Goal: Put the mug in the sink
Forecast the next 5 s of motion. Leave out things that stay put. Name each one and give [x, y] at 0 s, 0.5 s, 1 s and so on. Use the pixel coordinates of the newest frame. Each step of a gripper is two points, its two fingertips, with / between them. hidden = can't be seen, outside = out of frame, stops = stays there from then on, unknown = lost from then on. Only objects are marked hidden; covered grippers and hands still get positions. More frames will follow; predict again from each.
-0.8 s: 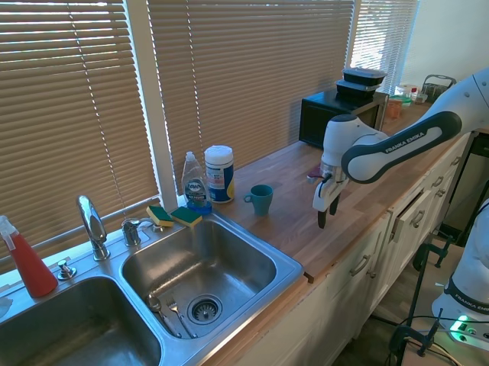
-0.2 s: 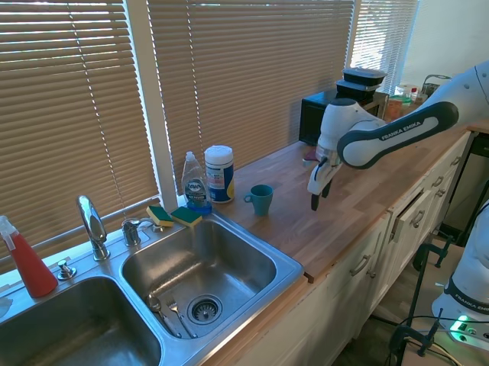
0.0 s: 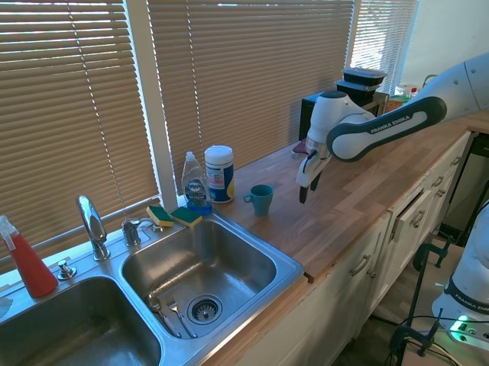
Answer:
teal mug: [261, 200] [261, 200] [261, 200] [261, 200] [261, 200] [262, 200] [263, 201] [246, 224] [227, 251] [216, 276] [217, 281]
gripper: [314, 192]/[304, 205] [284, 186]/[273, 198] [266, 189]/[255, 201] [262, 202]/[251, 214] [261, 205]/[252, 215] [260, 209]/[256, 213] [257, 209]/[257, 209] [243, 209]/[243, 209] [215, 248]/[215, 248] [210, 286]/[210, 286] [211, 291]/[210, 291]

